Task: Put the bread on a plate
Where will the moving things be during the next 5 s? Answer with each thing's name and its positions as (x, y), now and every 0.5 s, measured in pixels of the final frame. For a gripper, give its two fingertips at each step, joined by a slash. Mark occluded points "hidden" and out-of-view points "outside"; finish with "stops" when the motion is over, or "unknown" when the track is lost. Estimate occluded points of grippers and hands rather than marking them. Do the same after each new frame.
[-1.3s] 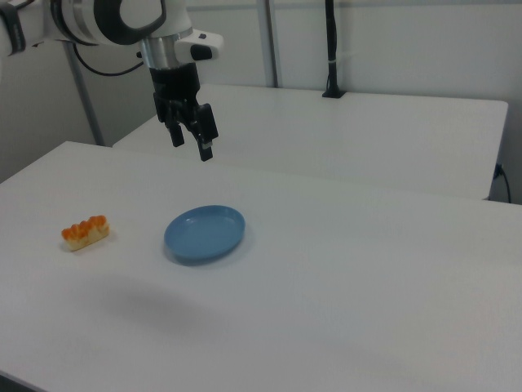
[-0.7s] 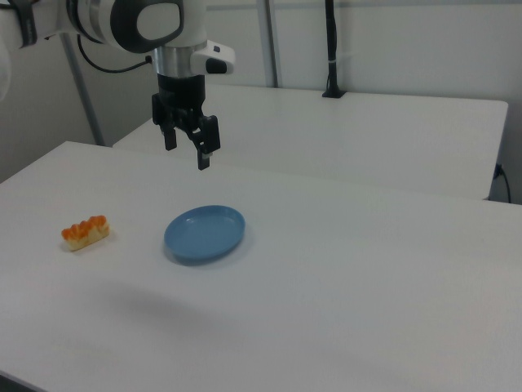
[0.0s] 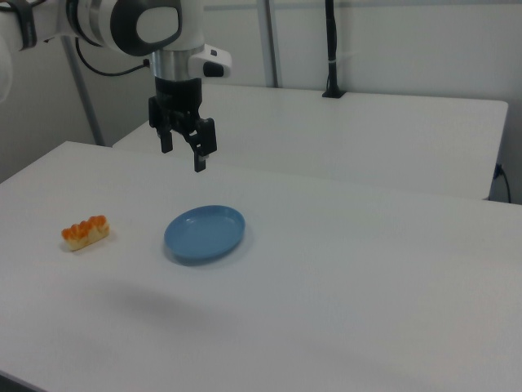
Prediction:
orange-topped bread loaf: (86, 233) (86, 233) (86, 233) (86, 233) (86, 233) (87, 232) (89, 231) (144, 220) (194, 214) (213, 226) (213, 226)
gripper: (200, 170)/(170, 153) (183, 178)/(152, 163) (135, 179)/(105, 168) (112, 200)/(89, 189) (90, 220)/(72, 208) (90, 236)/(76, 225) (94, 241)/(87, 235) (138, 217)/(131, 211) (203, 224)/(194, 217) (215, 230)/(199, 215) (219, 198)/(198, 185)

